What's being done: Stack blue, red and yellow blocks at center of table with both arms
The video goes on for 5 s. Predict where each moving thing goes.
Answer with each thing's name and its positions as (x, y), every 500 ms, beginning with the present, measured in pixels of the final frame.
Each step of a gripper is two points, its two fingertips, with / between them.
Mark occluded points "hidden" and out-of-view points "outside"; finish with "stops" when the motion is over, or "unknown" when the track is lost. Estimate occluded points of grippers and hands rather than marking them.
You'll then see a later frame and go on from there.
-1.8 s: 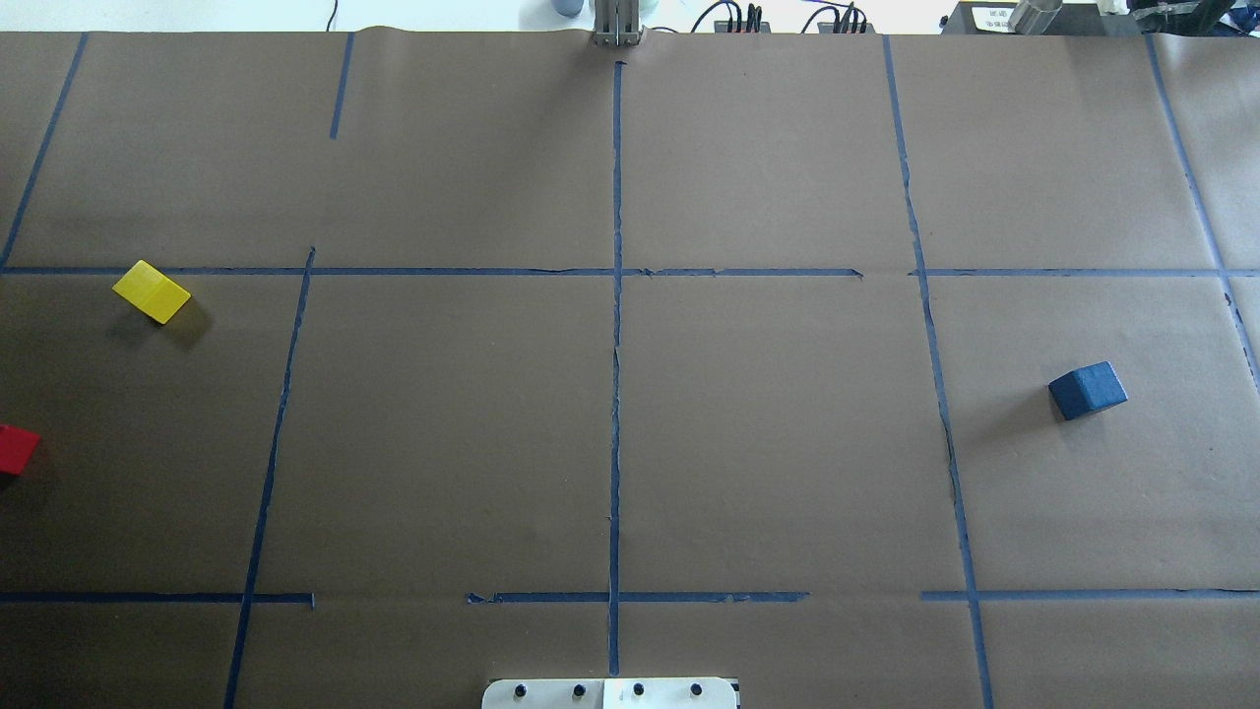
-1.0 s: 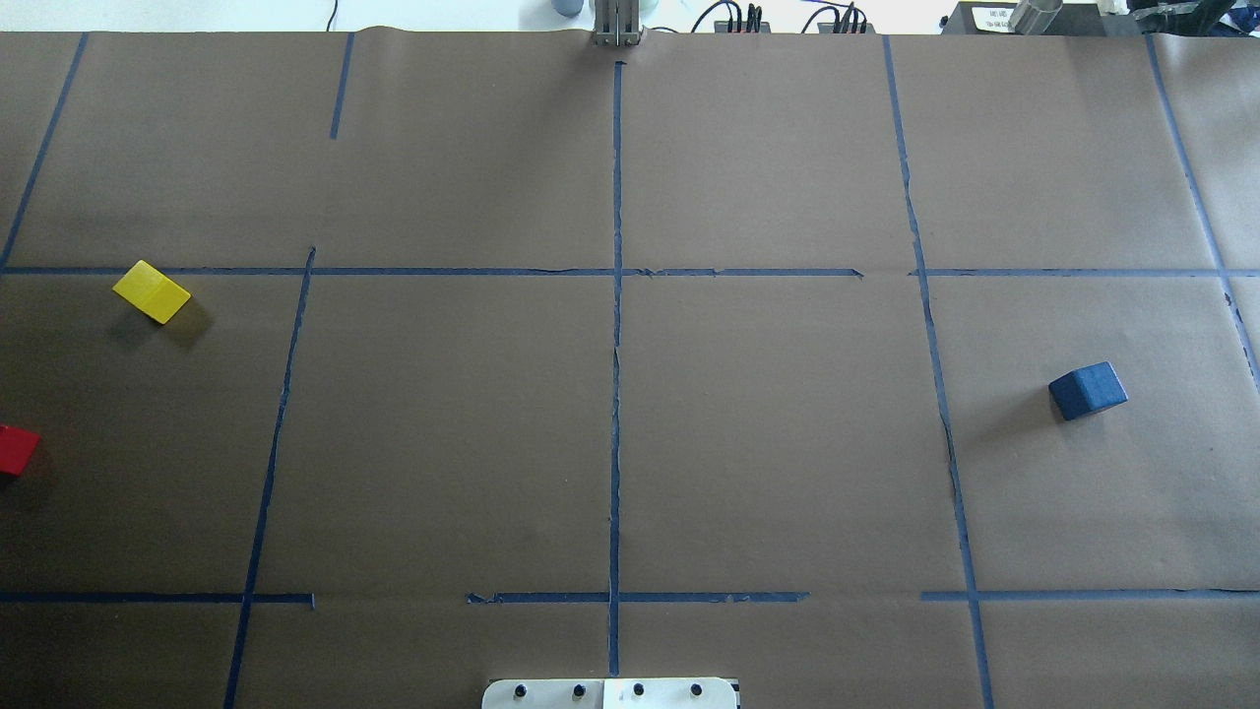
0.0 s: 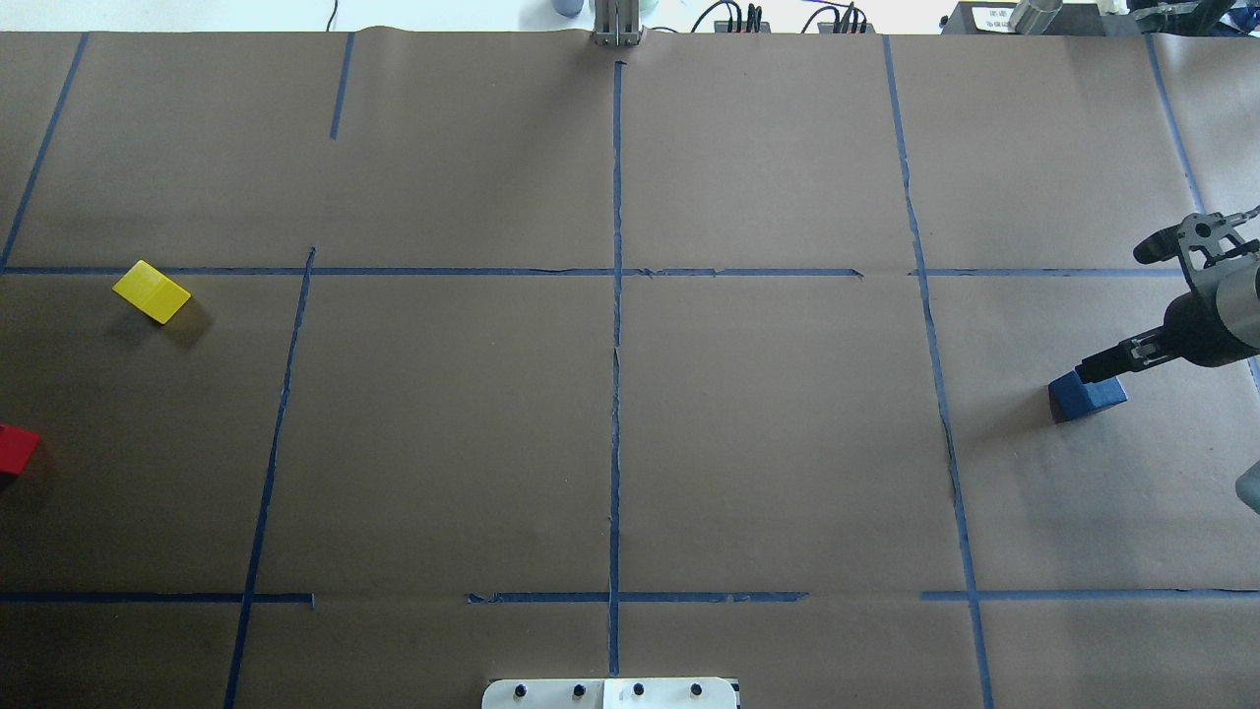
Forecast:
blue block: (1087, 390) (1082, 388) (1067, 374) (1053, 361) (911, 348) (740, 355) (628, 375) (614, 381) stops
robot's right gripper: (1080, 374)/(1144, 352) (1067, 398)/(1129, 376) (1067, 410)/(1127, 388) (1050, 392)/(1086, 381) (896, 362)/(935, 358) (700, 365)/(743, 365) (604, 391)/(646, 393) (594, 396)/(636, 398) (580, 394)/(633, 397) (566, 356)/(641, 360) (658, 264)/(736, 262)

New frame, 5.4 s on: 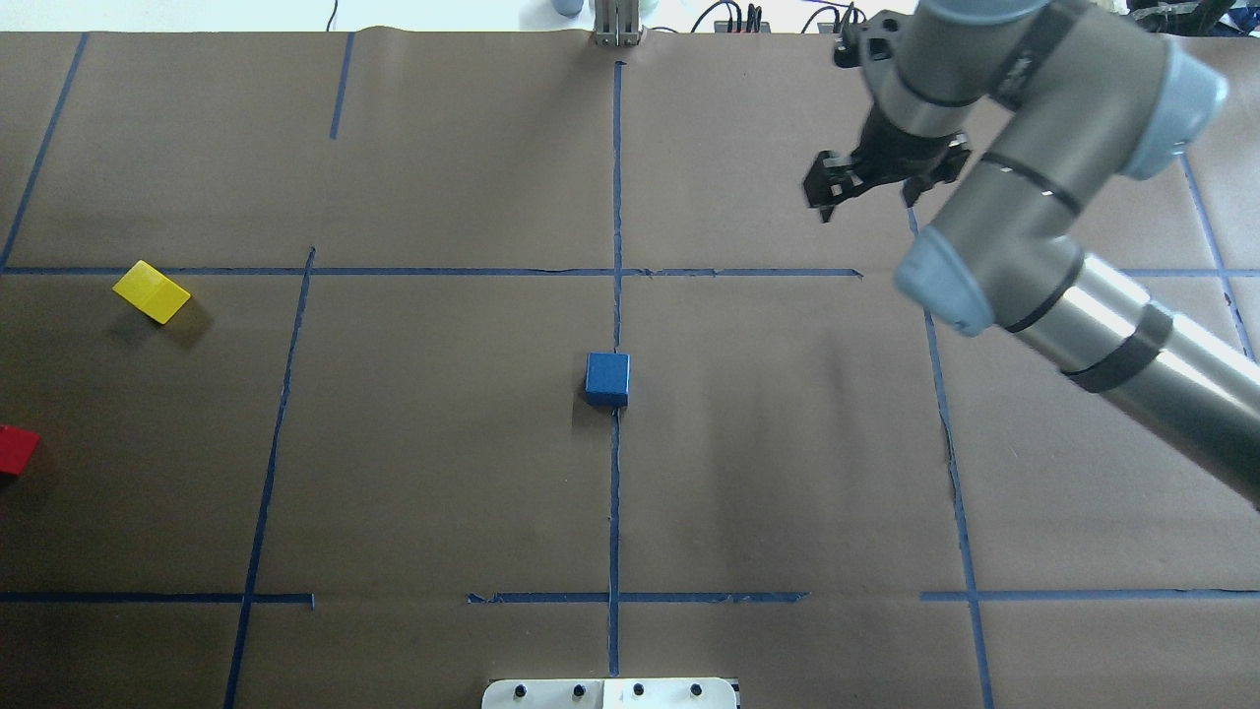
red block: (10, 449) (10, 449) (10, 449) (10, 449) (10, 449) (9, 448) (8, 445) (6, 441) (42, 398) (167, 356) (399, 371)
robot's left gripper: outside outside outside outside outside outside/(8, 429) outside/(13, 444) outside/(12, 437) (19, 386)/(58, 397) (148, 344)/(188, 350) (374, 360)/(419, 361)
robot's right gripper: (824, 217)/(901, 203) (1115, 228)/(1185, 195) outside outside stops

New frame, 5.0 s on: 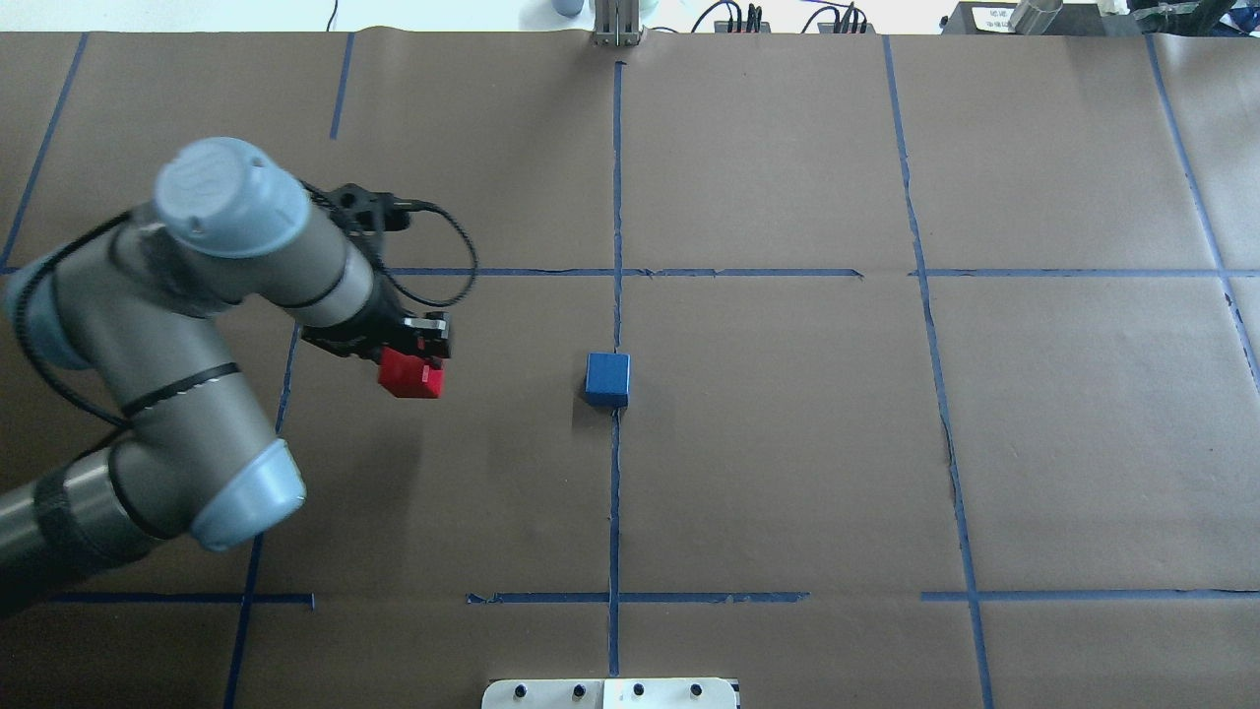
red block: (412, 372) (574, 378) (592, 378) (609, 375) stops
robot's left gripper: (384, 362)/(430, 362) (546, 370)/(594, 370) (589, 368)/(635, 367) (588, 369)/(634, 369) (584, 361)/(629, 360) (584, 360)/(629, 360) (583, 362)/(628, 362) (585, 363)/(630, 363) (587, 363)/(632, 363) (574, 363)/(642, 363) (571, 352)/(650, 351)

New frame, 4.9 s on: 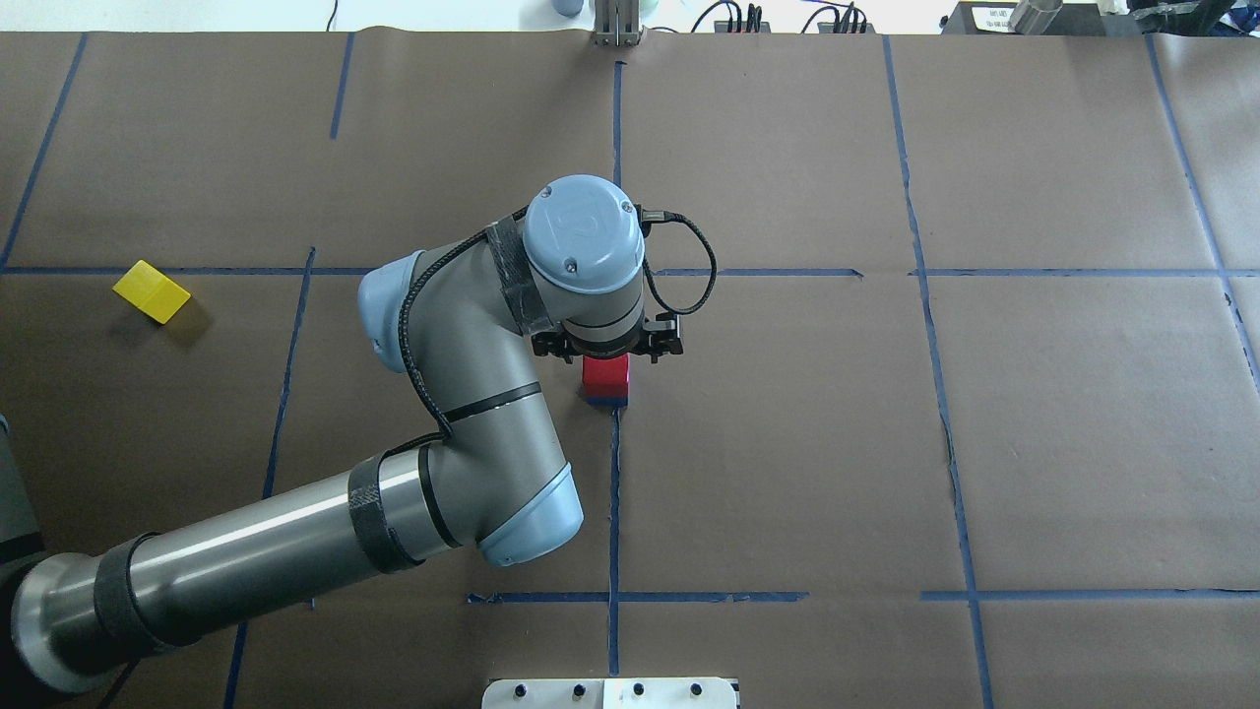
yellow block: (152, 291) (152, 291) (152, 291) (152, 291) (152, 291) (152, 291) (152, 291) (153, 292) (159, 294) (165, 295) (181, 281)
robot's left gripper: (574, 358)/(651, 358) (505, 336)/(585, 338) (295, 284)/(368, 305) (122, 226)/(181, 260) (93, 221)/(145, 253) (91, 241)/(145, 268) (118, 272)/(172, 297) (132, 289)/(186, 315) (137, 294)/(190, 322) (152, 301)/(184, 317) (163, 291)/(195, 308)

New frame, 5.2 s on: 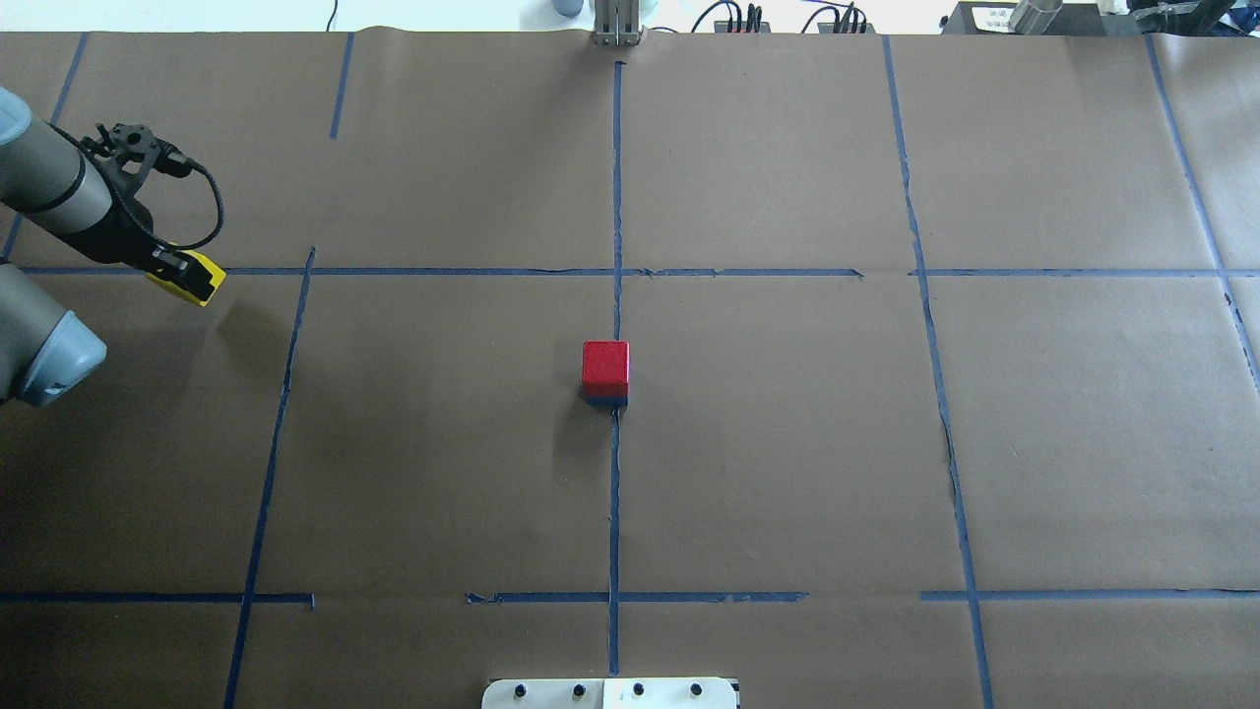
yellow block: (187, 276) (297, 281) (435, 312) (527, 341) (584, 368) (606, 363) (605, 359) (604, 356) stops
robot's left gripper: (174, 281)/(209, 296) (278, 285)/(320, 293) (424, 326)/(469, 327) (514, 358)/(562, 355) (561, 384)/(610, 382) (583, 379)/(631, 378) (583, 374)/(631, 373) (582, 372)/(630, 371) stops

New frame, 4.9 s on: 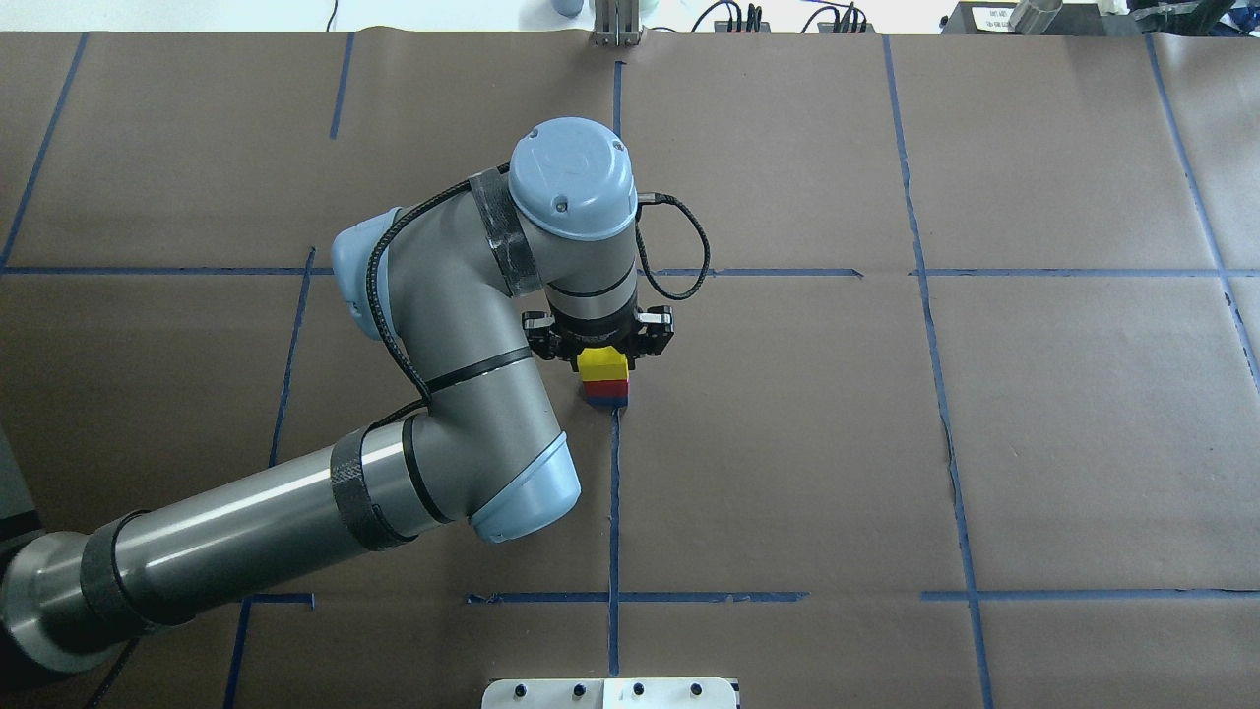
robot's left gripper: (581, 367)/(629, 366) (580, 361)/(627, 359) (568, 358)/(639, 355) (561, 346)/(643, 343) (488, 316)/(575, 319) (295, 269)/(379, 290) (28, 213)/(105, 241) outside outside outside outside

